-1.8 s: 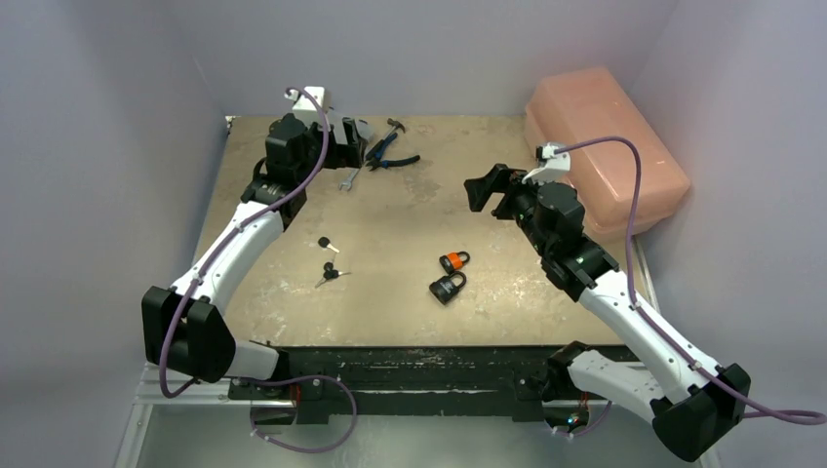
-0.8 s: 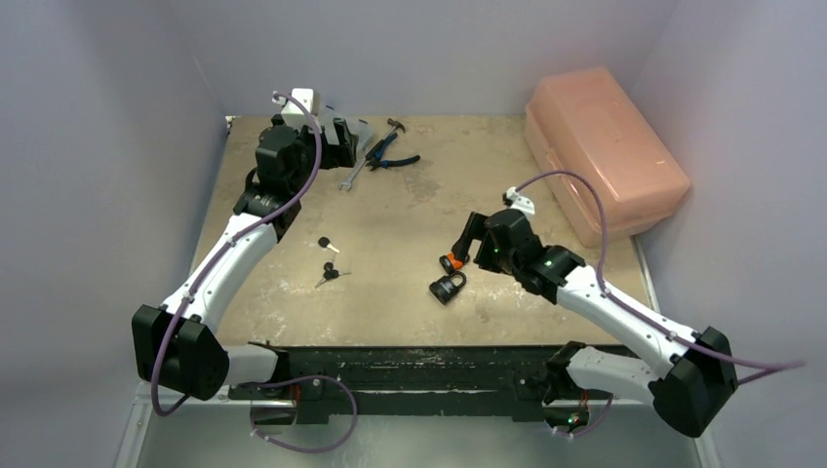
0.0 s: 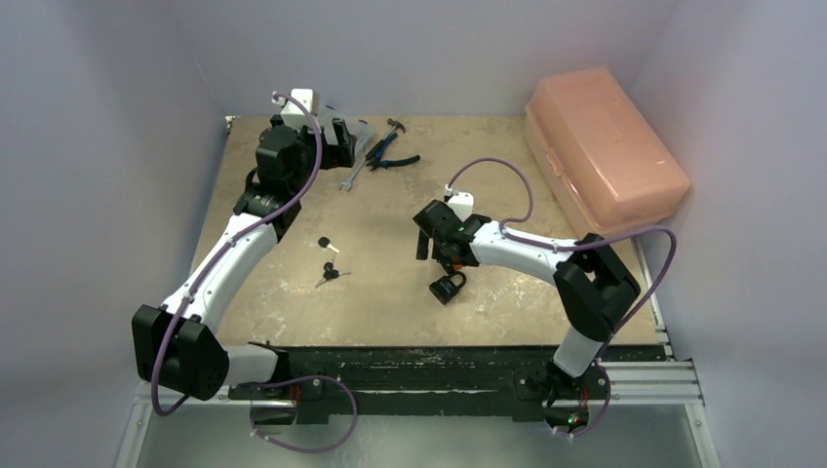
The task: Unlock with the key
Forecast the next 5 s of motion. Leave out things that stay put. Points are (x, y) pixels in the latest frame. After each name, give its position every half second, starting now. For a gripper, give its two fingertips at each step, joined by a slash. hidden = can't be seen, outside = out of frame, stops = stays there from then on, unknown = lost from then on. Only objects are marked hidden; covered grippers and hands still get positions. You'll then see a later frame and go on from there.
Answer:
orange padlock: (454, 261) (444, 261) (440, 260) (439, 260) (439, 260) (439, 260) (425, 250) (406, 241) stops
robot's left gripper: (314, 134)/(353, 137) (314, 134)/(353, 137) (314, 134)/(353, 137) (314, 135)/(352, 138) (314, 135)/(352, 138) (314, 136)/(352, 138) (314, 136)/(352, 138) (313, 136)/(352, 138) (308, 135)/(347, 137) (267, 128)/(311, 122) (260, 132)/(303, 123)
robot's right gripper: (428, 252)/(464, 257) (431, 255)/(456, 257) (415, 243)/(437, 240) (414, 242)/(447, 232) (425, 256)/(454, 244) (428, 267)/(448, 257) (416, 252)/(434, 249) (397, 240)/(417, 242) (391, 234)/(421, 234) (343, 218)/(373, 211) (323, 236)/(349, 222)

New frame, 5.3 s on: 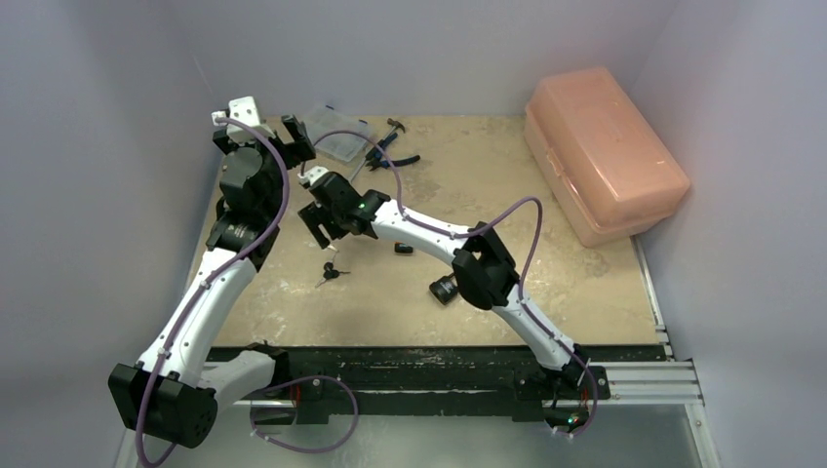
bunch of black-headed keys: (331, 273) (331, 273) (331, 273) (329, 276) (336, 280) (358, 277) (389, 258) (410, 249) (413, 250) (412, 253) (412, 257)
robot's left gripper: (257, 132)/(300, 122) (251, 132)/(293, 121) (251, 132)/(294, 121) (251, 132)/(294, 121) (254, 132)/(296, 121) (286, 131)/(327, 128) (322, 169)/(350, 173) (359, 217)/(369, 233) (388, 239)/(395, 257) (406, 242)/(413, 268) (409, 250)/(413, 272)
robot's right gripper: (320, 239)/(344, 221) (324, 256)/(350, 242) (315, 272)/(340, 262) (319, 274)/(332, 269) (335, 275)/(335, 274) (351, 270)/(351, 270) (390, 247)/(391, 247) (412, 231)/(412, 231) (414, 230)/(414, 230) (411, 238)/(411, 238) (414, 244)/(414, 244)

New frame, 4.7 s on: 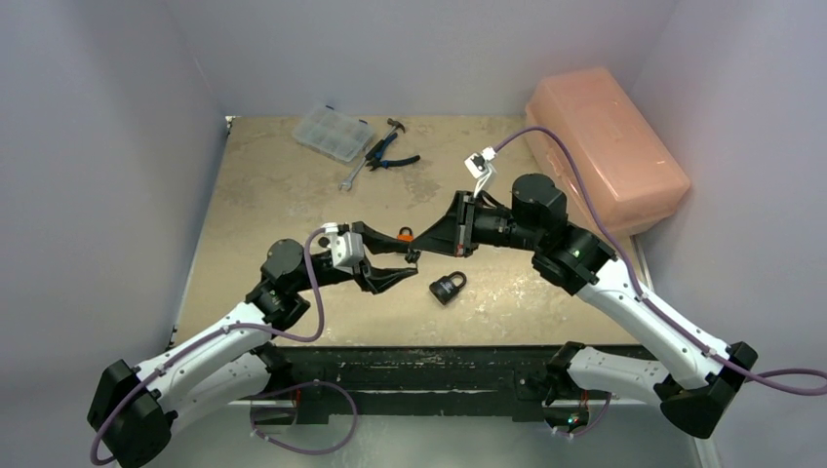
bunch of black-headed keys: (412, 255) (412, 259) (412, 260) (412, 261) (412, 261) (409, 254) (408, 266) (399, 273) (393, 279) stops
robot's left gripper: (412, 245)/(417, 268) (408, 251)/(411, 270) (409, 252)/(411, 266) (412, 251)/(414, 265) (413, 257)/(413, 259) (407, 245)/(408, 247) (403, 267)/(403, 268) (388, 287)/(389, 288) (385, 292)/(386, 293) stops
robot's right gripper: (413, 241)/(413, 241) (414, 245)/(414, 245) (413, 246)/(414, 246) (413, 246)/(413, 246) (413, 248)/(413, 248) (420, 243)/(440, 233) (429, 257)/(446, 233) (407, 276)/(413, 248) (393, 295)/(393, 267) (386, 294)/(385, 276) (385, 286)/(385, 283)

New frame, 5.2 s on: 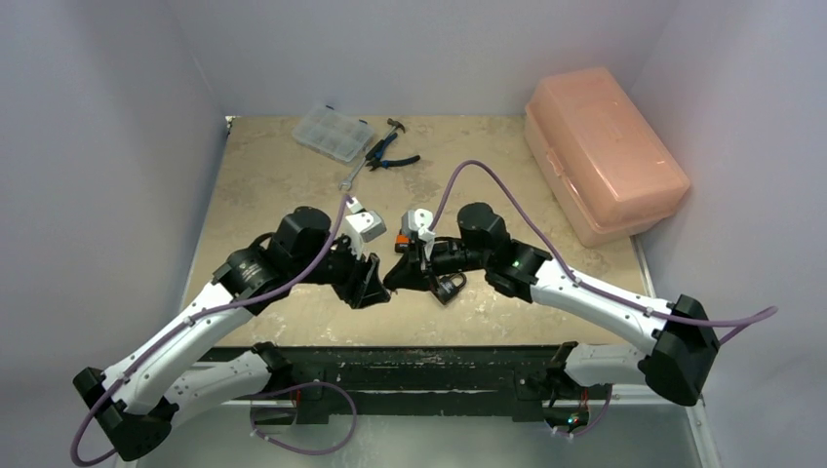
bunch of black-headed keys: (390, 284) (417, 266) (419, 256) (417, 254) (416, 253) (404, 255) (394, 261) (393, 268) (393, 272) (395, 274) (400, 275)
robot's left gripper: (378, 282)/(389, 296) (381, 255)/(391, 282) (396, 243)/(401, 262) (409, 239)/(411, 246) (410, 243)/(411, 244) (396, 246)/(397, 248) (384, 256)/(385, 258) (386, 262)/(387, 263) (387, 263)/(388, 264) (387, 263)/(388, 264) (381, 255)/(392, 268)
robot's right gripper: (386, 282)/(386, 279) (418, 257)/(419, 255) (423, 242)/(423, 240) (417, 244)/(417, 242) (415, 253)/(415, 238) (415, 261)/(428, 233) (398, 278)/(404, 251) (390, 278)/(393, 256) (389, 273)/(391, 260) (390, 273)/(391, 265) (392, 275)/(392, 274)

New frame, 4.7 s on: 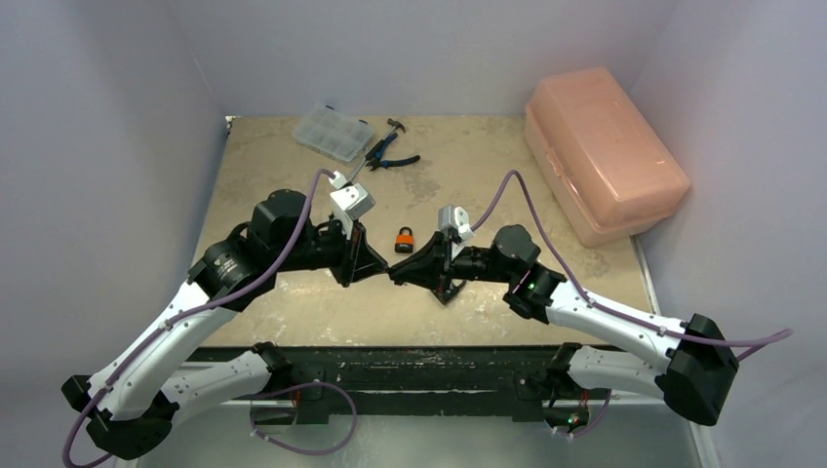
orange padlock: (404, 240) (404, 240) (404, 240) (404, 240) (404, 240) (404, 240) (404, 240) (404, 240) (397, 240) (391, 232) (385, 211)
bunch of black-headed keys: (395, 275) (403, 275) (429, 264) (453, 258) (465, 265) (473, 270) (476, 272) (477, 273) (477, 275) (466, 273) (438, 260)
robot's left gripper: (387, 264)/(388, 265) (370, 243)/(389, 260) (358, 229)/(390, 247) (374, 241)/(407, 253) (385, 236)/(417, 246) (388, 232)/(423, 242) (390, 236)/(418, 242) (394, 238)/(416, 241) (394, 238)/(408, 239) (385, 233)/(400, 230) (383, 210)/(396, 202)
robot's right gripper: (390, 273)/(390, 272) (398, 272)/(398, 271) (426, 262)/(427, 261) (451, 257)/(452, 257) (466, 262)/(466, 262) (472, 267)/(473, 267) (475, 269)/(475, 269) (476, 270)/(477, 269) (477, 272)/(477, 272) (469, 274)/(470, 273) (437, 260)/(437, 260)

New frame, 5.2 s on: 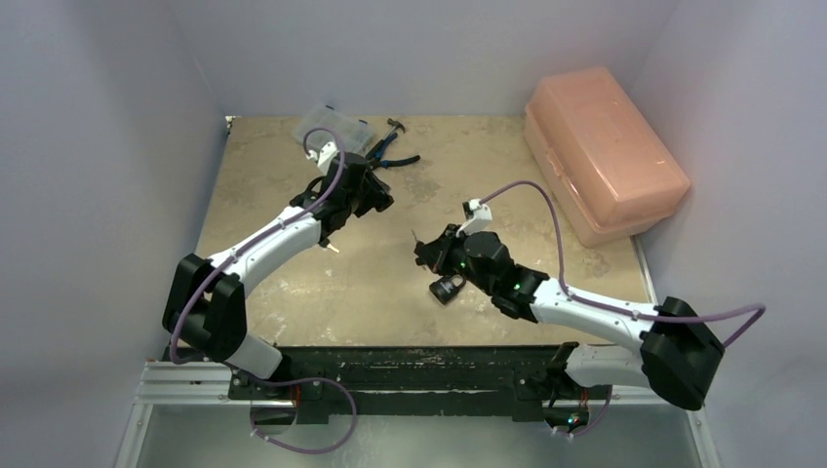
bunch of black-headed keys: (420, 251) (400, 240) (398, 230) (397, 232) (398, 229) (401, 227) (402, 226) (400, 225) stops
robot's right gripper: (419, 249)/(419, 249) (397, 239)/(397, 239) (396, 227)/(397, 227) (396, 231)/(396, 231) (398, 227)/(398, 227) (399, 226)/(400, 226) (401, 224)/(402, 224) (400, 222)/(400, 222) stops

